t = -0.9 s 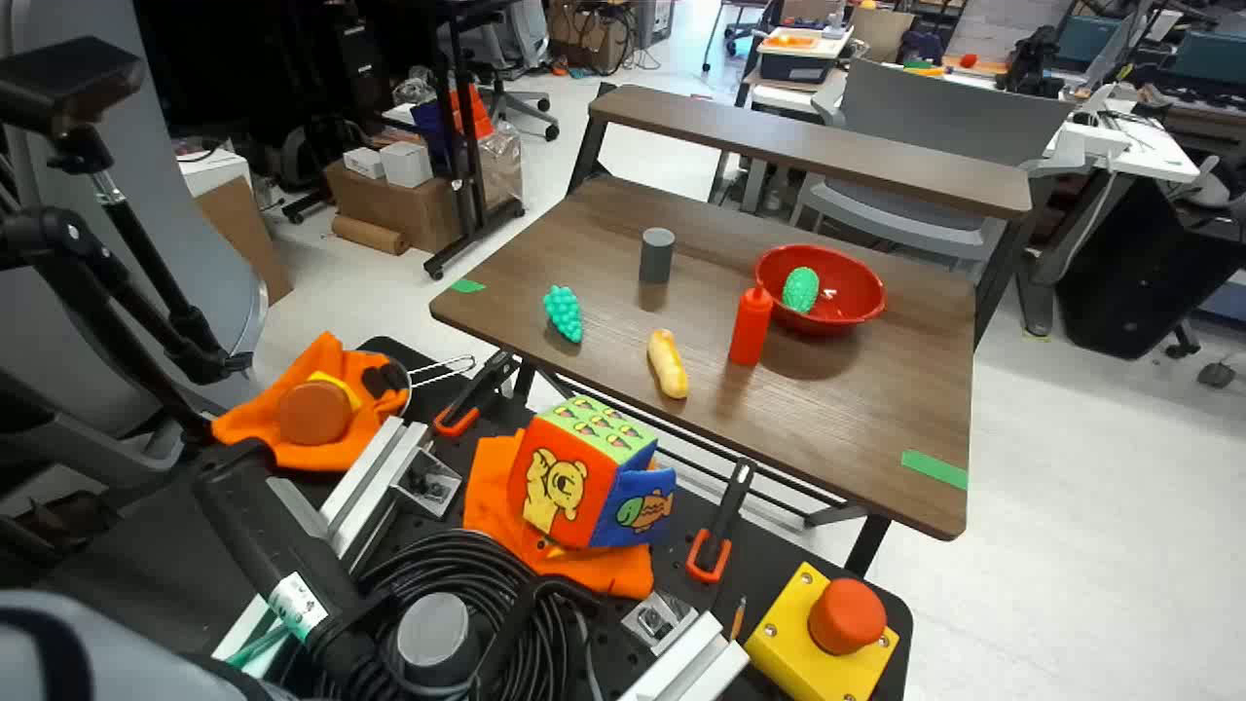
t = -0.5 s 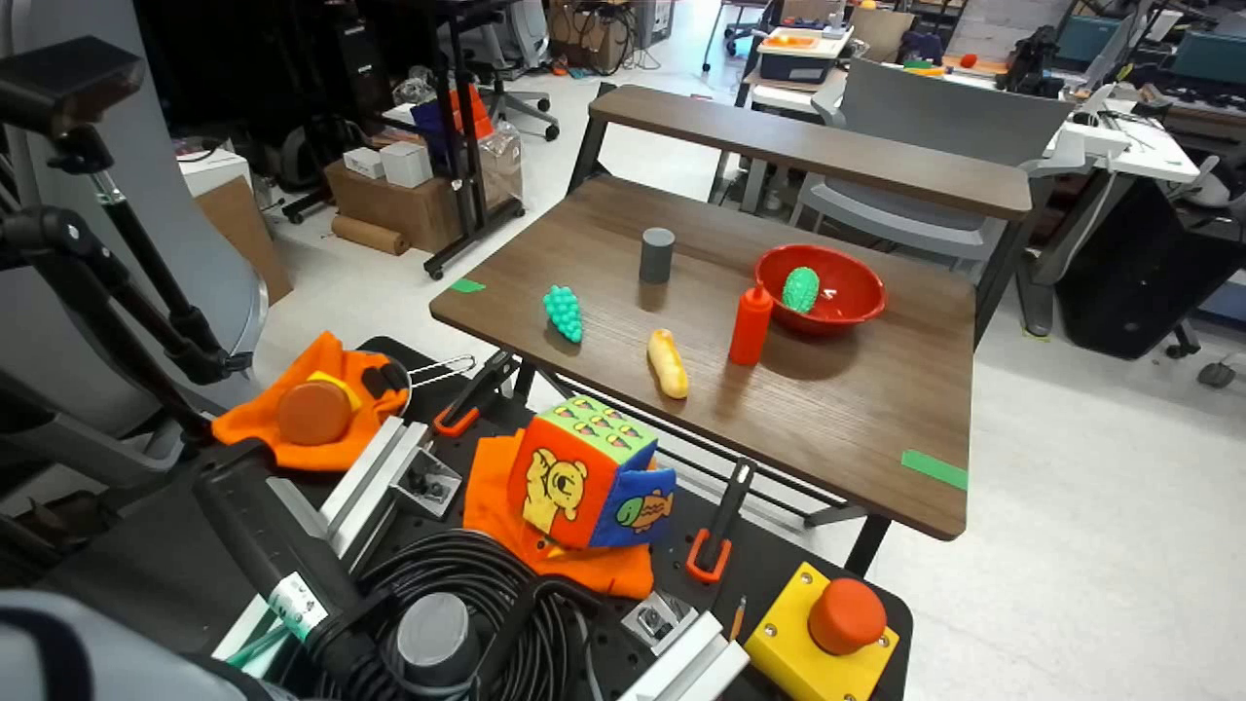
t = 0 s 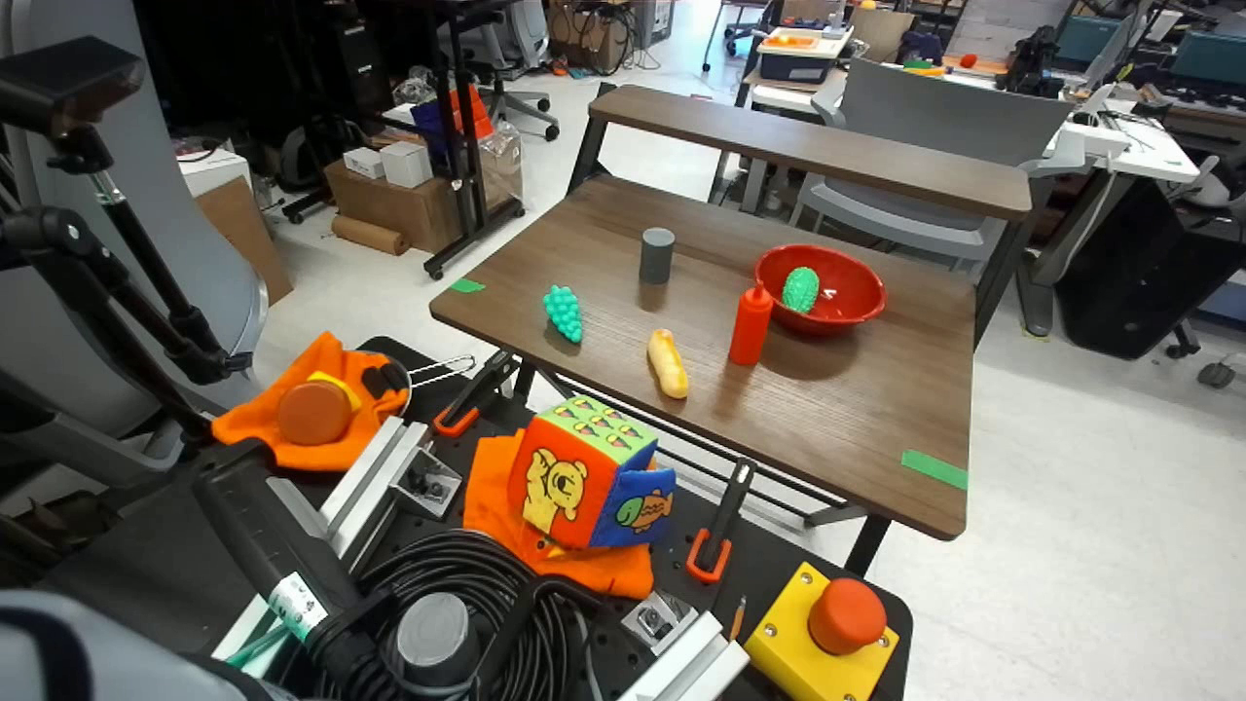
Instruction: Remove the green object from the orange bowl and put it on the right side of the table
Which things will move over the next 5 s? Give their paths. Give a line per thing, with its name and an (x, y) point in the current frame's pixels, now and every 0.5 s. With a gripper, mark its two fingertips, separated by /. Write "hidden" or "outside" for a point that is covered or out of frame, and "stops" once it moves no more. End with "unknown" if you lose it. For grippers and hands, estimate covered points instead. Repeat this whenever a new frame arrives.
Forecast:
green bumpy oval toy vegetable: (800, 290) (800, 290) (800, 290) (800, 290) (800, 290) (800, 290) (800, 290) (800, 290) (800, 290) (821, 254) (871, 287)
gripper: outside outside (815, 161)/(716, 139) (855, 169)/(767, 151) (873, 203)/(796, 185) (862, 259)/(792, 240) (853, 292)/(785, 272) (836, 303)/(772, 282) (810, 312)/(779, 301) (828, 280)/(796, 270) (893, 265)/(853, 256)

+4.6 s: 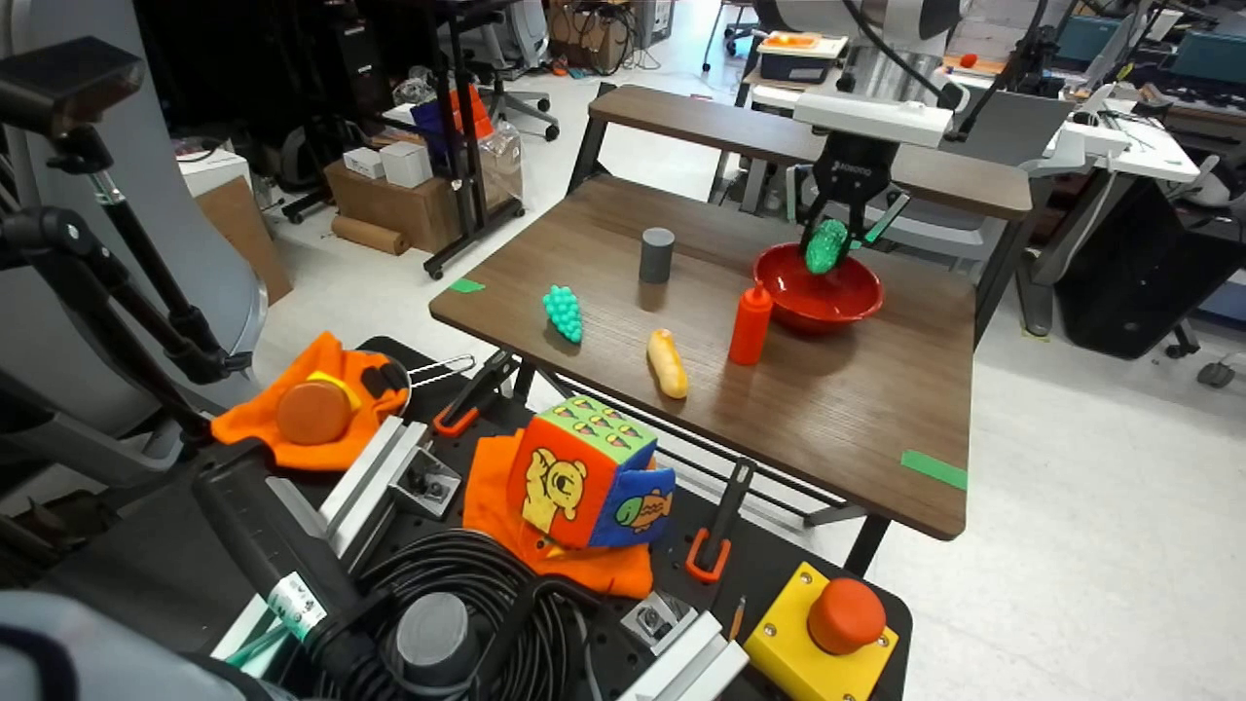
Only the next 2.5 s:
green bumpy oval toy vegetable: (825, 245) (883, 298) (940, 350) (926, 414) stops
gripper: (836, 268)/(803, 259) (909, 278)/(868, 267) (957, 375)/(911, 360) (940, 437)/(896, 423) (975, 431)/(889, 408) (986, 384)/(890, 337)

